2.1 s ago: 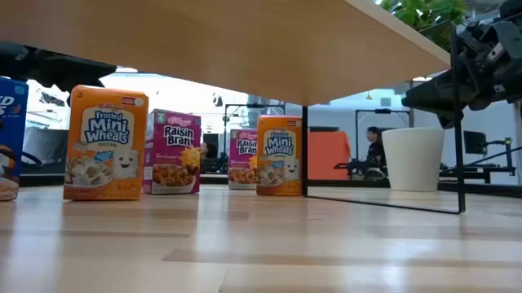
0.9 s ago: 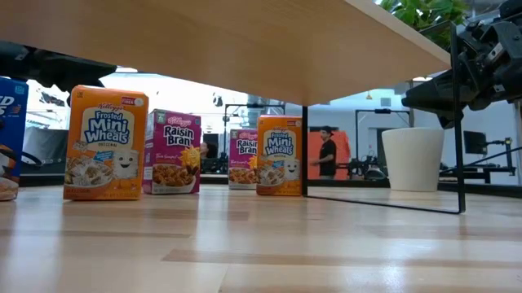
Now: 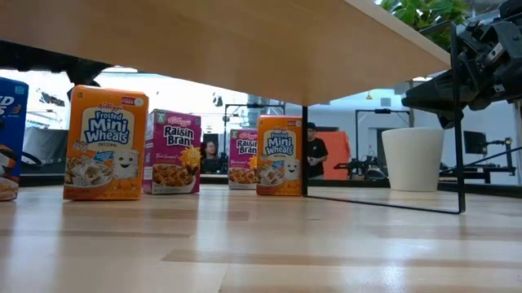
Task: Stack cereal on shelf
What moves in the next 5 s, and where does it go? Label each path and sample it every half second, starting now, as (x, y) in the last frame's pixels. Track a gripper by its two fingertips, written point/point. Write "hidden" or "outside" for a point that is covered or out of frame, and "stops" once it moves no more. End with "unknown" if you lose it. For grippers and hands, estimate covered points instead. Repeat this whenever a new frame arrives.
left gripper: (119, 60)/(117, 64) outside outside outside (99, 92)/(120, 91) (103, 114)/(124, 114) (100, 136)/(123, 136) (100, 139)/(120, 139) (102, 139)/(118, 139) outside outside

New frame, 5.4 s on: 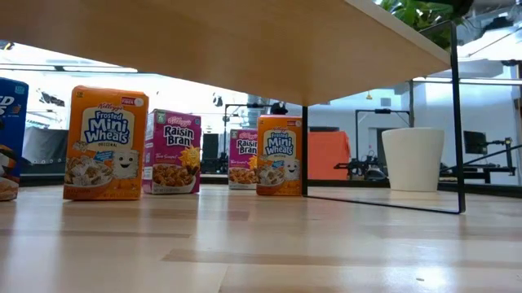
right gripper: outside outside outside (418, 8)/(421, 11) (418, 11)/(422, 14) (420, 15)/(423, 17) (418, 16)/(421, 18) (414, 15)/(418, 18) (406, 14)/(412, 17) (385, 13)/(394, 19) (370, 15)/(379, 20)

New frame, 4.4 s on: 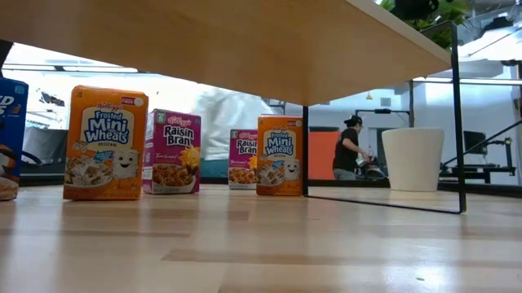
purple Raisin Bran box: hidden hidden hidden hidden hidden hidden (369, 16) (370, 16) (375, 15) (382, 14) (386, 13)
right gripper: (390, 12)/(398, 19) (367, 16)/(376, 21) (383, 10)/(392, 16) (400, 4)/(408, 11) (388, 13)/(400, 19) (372, 14)/(383, 21) (376, 4)/(386, 13) (380, 2)/(390, 11) (386, 2)/(396, 9) (394, 3)/(405, 5) (398, 3)/(409, 3)

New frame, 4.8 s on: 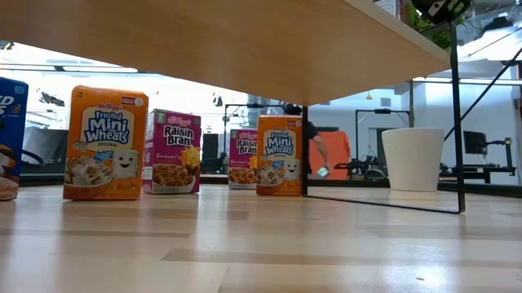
purple Raisin Bran box: (386, 13) (386, 13) (384, 13) (378, 15) (376, 15) (375, 15) (375, 15) (377, 15) stops
right gripper: (398, 3)/(409, 3) (397, 3)/(408, 3) (393, 4)/(404, 4) (385, 7)/(396, 7) (390, 3)/(399, 3) (391, 5)/(399, 6) (389, 10)/(396, 13) (413, 21)/(420, 24) (437, 33)/(444, 36) (458, 43)/(463, 46) (461, 48)/(467, 50)

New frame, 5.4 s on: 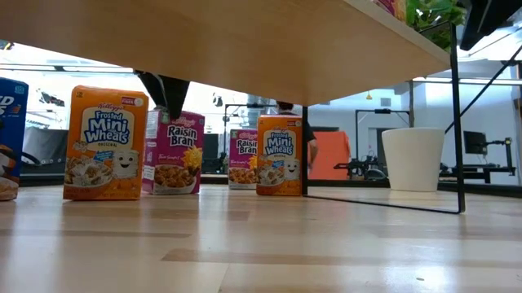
purple Raisin Bran box: (174, 152) (183, 123) (189, 106) hidden hidden hidden hidden hidden hidden hidden hidden
left gripper: (166, 119)/(175, 120) (177, 89)/(184, 90) (183, 72)/(190, 72) outside outside outside outside outside outside outside outside
right gripper: (461, 48)/(467, 50) (460, 48)/(466, 50) (460, 48)/(465, 50) (458, 46)/(464, 49) (457, 46)/(462, 48) (455, 45)/(461, 47) (453, 44)/(458, 46) (451, 43)/(457, 46) (453, 49)/(458, 53) (455, 53)/(461, 56) (458, 53)/(465, 56)

